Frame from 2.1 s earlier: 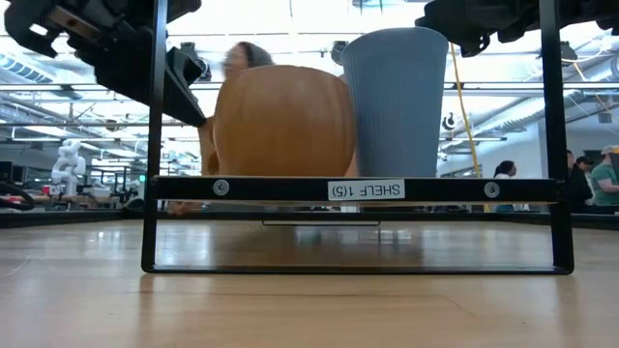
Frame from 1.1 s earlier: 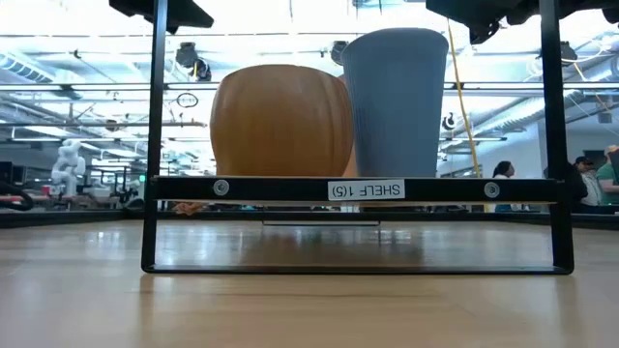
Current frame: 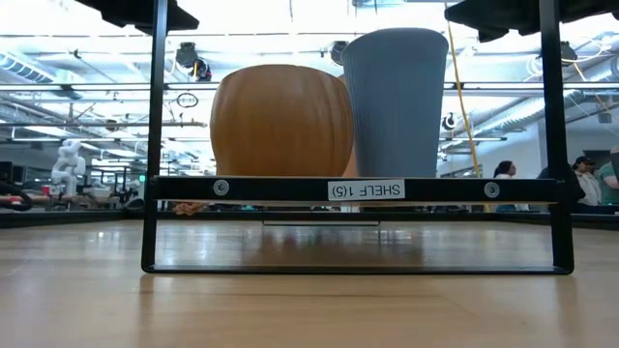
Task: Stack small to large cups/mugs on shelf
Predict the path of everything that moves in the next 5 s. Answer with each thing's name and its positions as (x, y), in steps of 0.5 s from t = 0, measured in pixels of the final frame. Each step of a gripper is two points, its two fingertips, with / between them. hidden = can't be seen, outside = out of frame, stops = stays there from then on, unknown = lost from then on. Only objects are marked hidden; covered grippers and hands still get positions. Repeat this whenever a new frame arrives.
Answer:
robot's left gripper: (196, 23)/(196, 23) (180, 31)/(180, 31) (166, 27)/(165, 27) (172, 56)/(172, 56) (171, 69)/(170, 69) (156, 79)/(156, 79) (144, 78)/(144, 78) (138, 82)/(138, 82) (142, 84)/(142, 84) stops
robot's right gripper: (448, 11)/(448, 11) (449, 16)/(449, 16) (453, 28)/(453, 28) (458, 45)/(458, 45) (470, 36)/(470, 36) (474, 37)/(474, 37) (475, 39)/(475, 39) (475, 38)/(475, 38) (476, 36)/(476, 36) (494, 20)/(494, 20) (483, 25)/(483, 25)

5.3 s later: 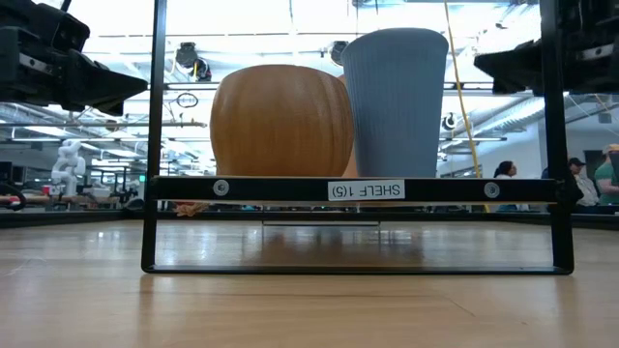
robot's right gripper: (478, 50)/(478, 50) (477, 68)/(477, 68) (474, 82)/(474, 82) (482, 90)/(482, 90) (488, 93)/(488, 93) stops

